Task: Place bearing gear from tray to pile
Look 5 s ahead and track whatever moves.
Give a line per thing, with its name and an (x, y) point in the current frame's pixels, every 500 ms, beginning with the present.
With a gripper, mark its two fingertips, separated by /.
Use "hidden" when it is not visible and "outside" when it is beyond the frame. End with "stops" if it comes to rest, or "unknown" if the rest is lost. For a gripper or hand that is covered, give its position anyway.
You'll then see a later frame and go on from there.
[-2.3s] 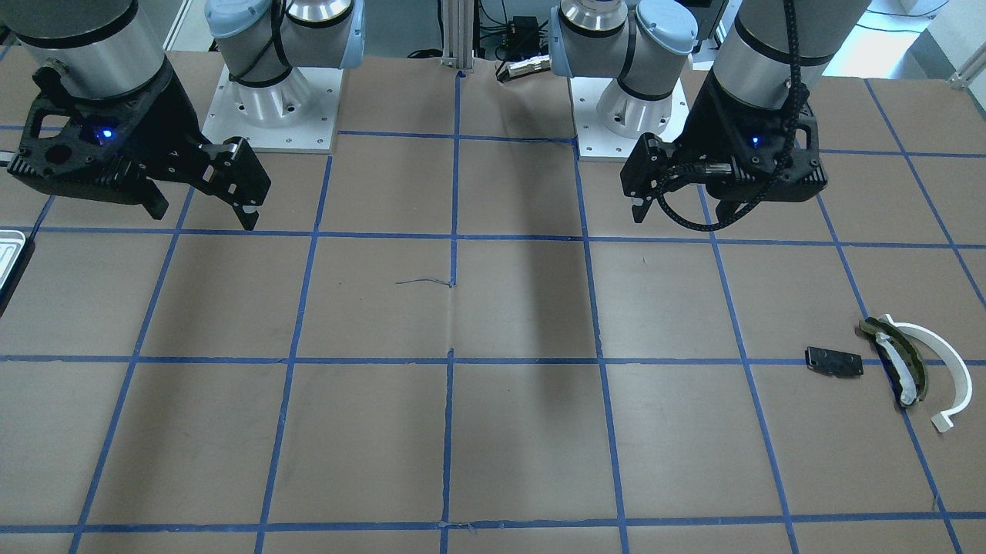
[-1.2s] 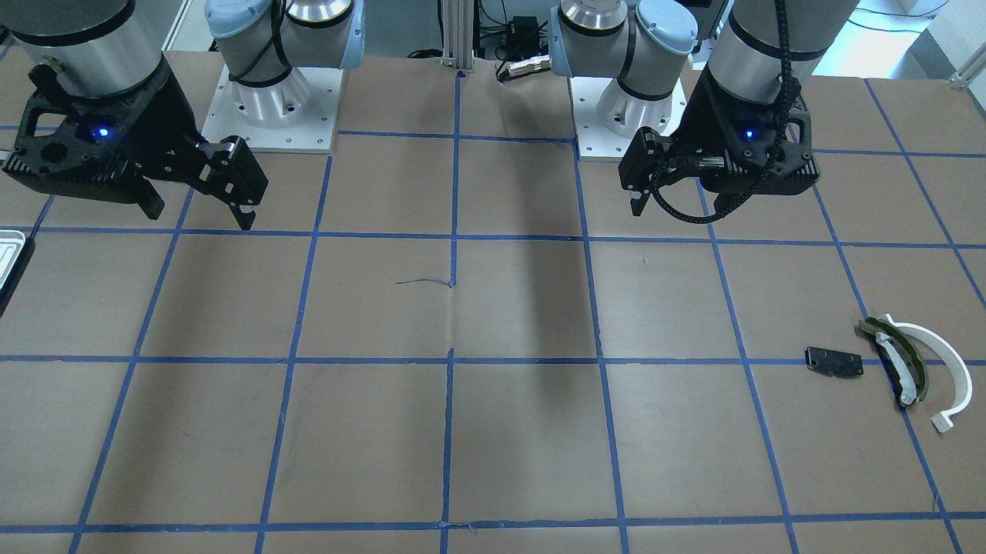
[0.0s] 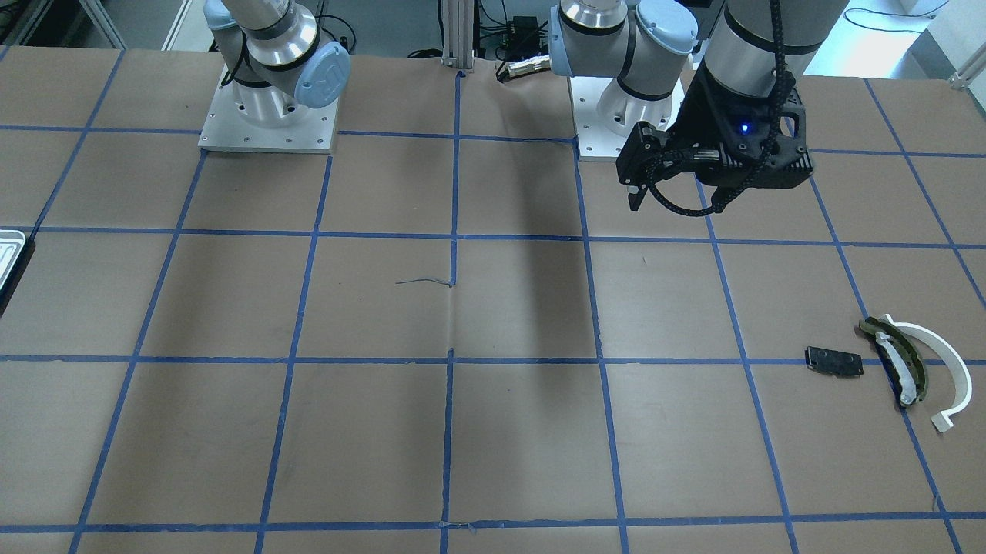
robot's right gripper: outside outside outside outside outside outside outside outside (89, 217)/(69, 214) (311, 226)/(294, 220) (437, 263)/(422, 257)

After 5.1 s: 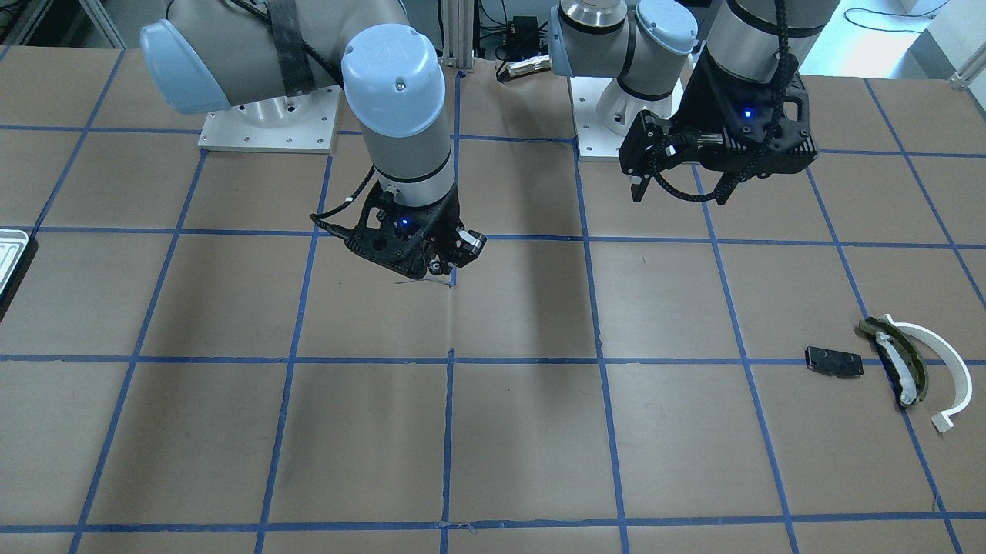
small black bearing gear: (437, 266) (477, 279) (516, 291) (529, 284) (533, 276) (534, 274) (535, 272) (535, 272) hidden hidden hidden
robot's left gripper: (714, 201)/(638, 199) (715, 201)/(640, 199) (709, 202)/(635, 200) (671, 222)/(605, 225) (609, 259)/(554, 253) (572, 263)/(523, 250) (569, 271)/(524, 258) (559, 278)/(528, 270) (549, 281)/(537, 278) (585, 293)/(573, 291) (733, 313)/(721, 312)
robot's right gripper: (445, 266)/(430, 260) (465, 272)/(422, 255) (386, 261)/(323, 240) (181, 231)/(105, 221) outside outside outside outside outside outside outside

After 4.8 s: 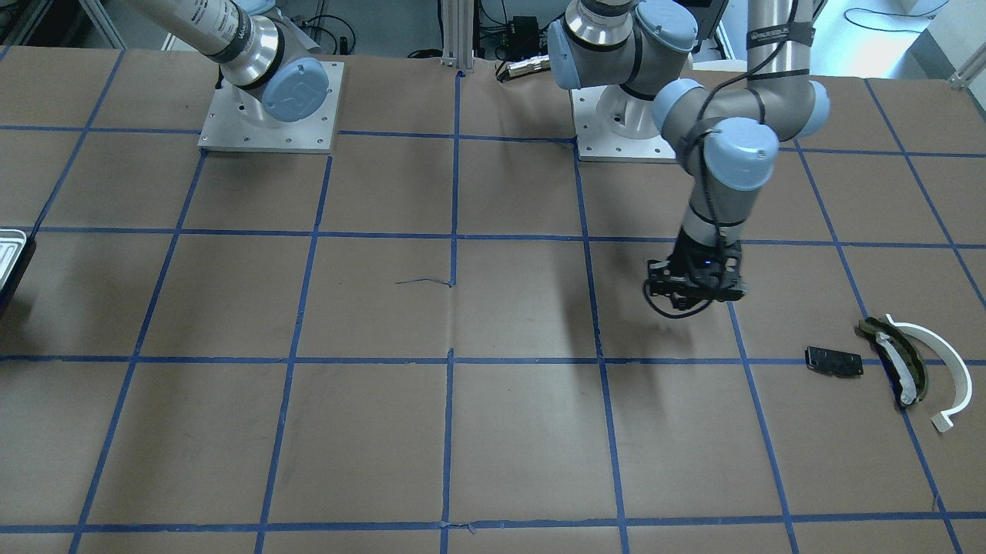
robot's left gripper: (683, 309)/(670, 308) (800, 328)/(787, 326) (847, 387)/(832, 384) (845, 397)/(831, 395) (864, 394)/(830, 388) (838, 387)/(802, 380) (785, 364)/(750, 360) (687, 359)/(653, 359) (566, 348)/(535, 350) (510, 347)/(481, 350) (502, 344)/(482, 345)
robot's right gripper: outside outside outside (110, 223)/(91, 220) (308, 248)/(291, 244) (443, 286)/(428, 282) (482, 310)/(464, 307) (482, 313)/(420, 305) (379, 273)/(307, 269) (281, 215)/(204, 214) (259, 222)/(180, 219)

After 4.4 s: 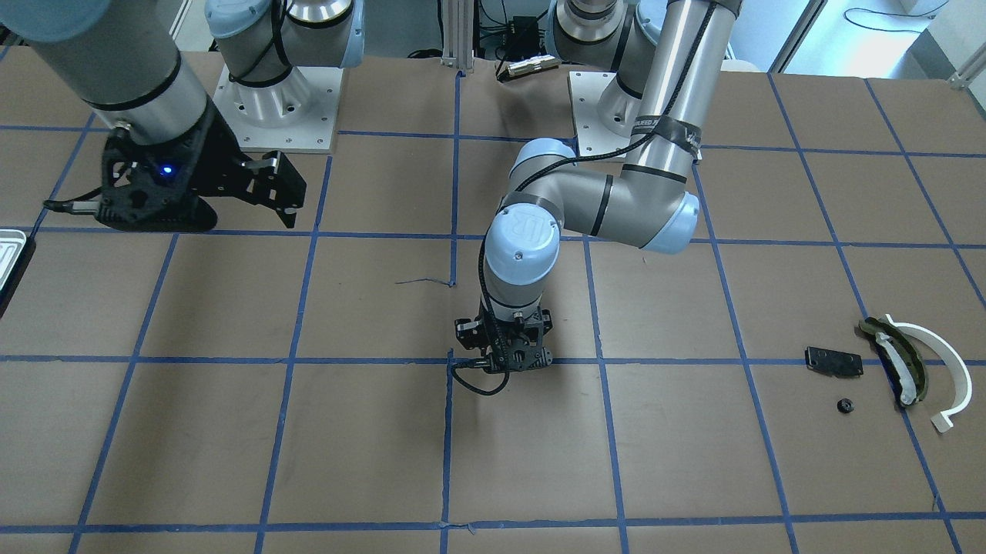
robot's left gripper: (514, 348)/(484, 351) (502, 344)/(482, 346) (508, 343)/(481, 345) (513, 341)/(479, 343) (512, 344)/(500, 345) (546, 352)/(538, 353) (701, 354)/(691, 353) (824, 368)/(815, 366) (842, 401)/(834, 399) (840, 412)/(832, 409) (842, 416)/(832, 413)
robot's right gripper: (295, 221)/(218, 221) (262, 220)/(184, 217) (250, 225)/(171, 217) stops

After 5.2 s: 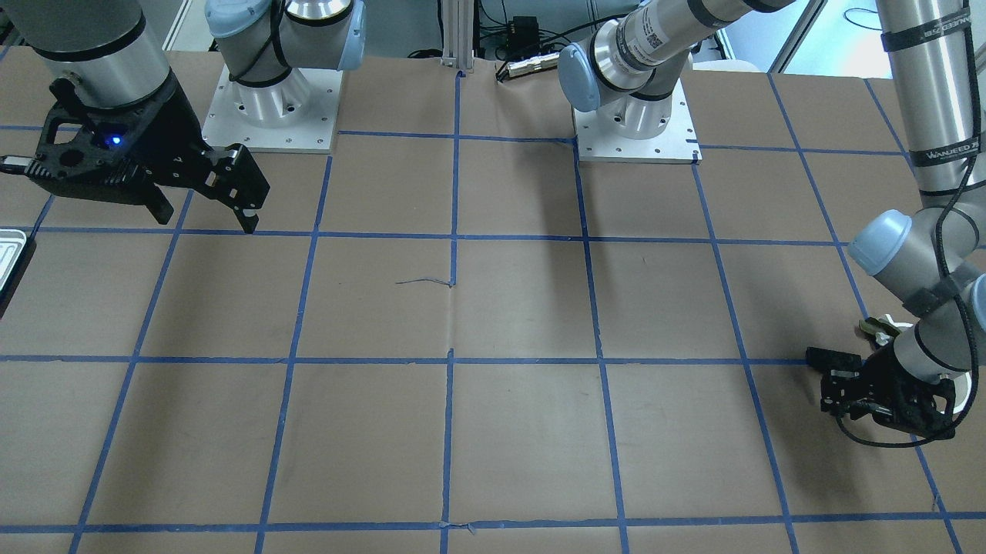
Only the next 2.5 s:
robot's left gripper: (844, 415)/(828, 410) (850, 417)/(802, 407) (838, 386)/(779, 380) (771, 292)/(696, 288) (742, 194)/(667, 190) (741, 195)/(667, 192)

